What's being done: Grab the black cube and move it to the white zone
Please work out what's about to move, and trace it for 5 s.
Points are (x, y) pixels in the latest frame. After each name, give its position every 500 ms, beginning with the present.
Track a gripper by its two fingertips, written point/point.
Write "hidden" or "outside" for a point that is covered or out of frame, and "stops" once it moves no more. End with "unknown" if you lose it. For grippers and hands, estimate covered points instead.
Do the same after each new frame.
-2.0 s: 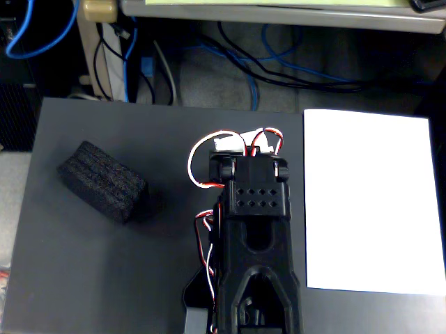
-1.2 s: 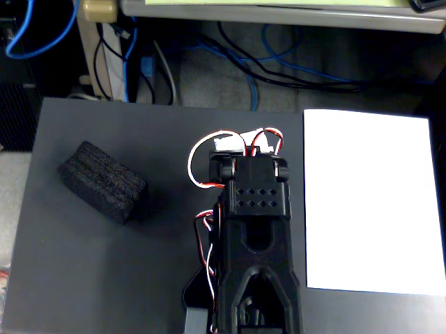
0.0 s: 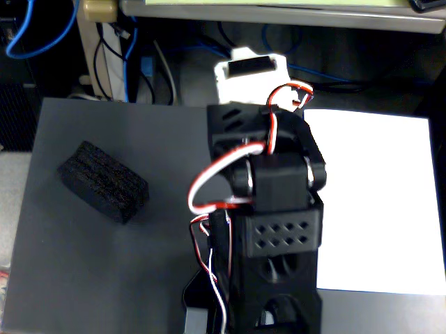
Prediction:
gripper: (247, 85)/(258, 83) (229, 31)/(241, 29) (164, 56)/(175, 50) (150, 61)/(167, 51) (150, 80)/(173, 67) (168, 129)/(198, 112) (175, 166)/(204, 147) (159, 195)/(184, 167) (113, 215)/(141, 175) (86, 196)/(129, 156) (91, 181)/(146, 143)

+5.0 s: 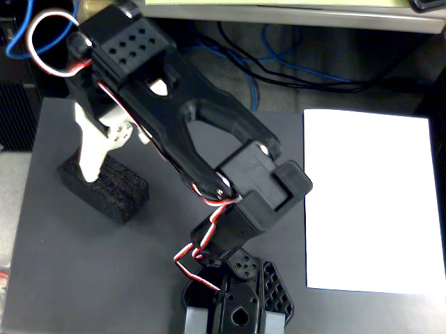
black foam block: (103, 182) (103, 182) (111, 173) (202, 99) (295, 80) (392, 144) (398, 163) (389, 169) (376, 173) (365, 175) (365, 175)
gripper: (91, 181)/(146, 143) (92, 211)/(141, 168) (111, 209)/(139, 168) (185, 122)/(223, 103) (268, 88)/(305, 92) (368, 134)/(387, 165) (373, 151)/(389, 188) (358, 157)/(374, 195) (349, 141)/(374, 172) (325, 120)/(356, 138) (252, 110)/(269, 108)

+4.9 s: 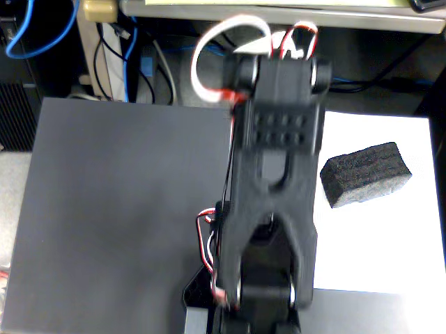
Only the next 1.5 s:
gripper: (255, 103)/(274, 101) (240, 139)/(250, 137) (238, 181)/(247, 179) (238, 181)/(247, 179)

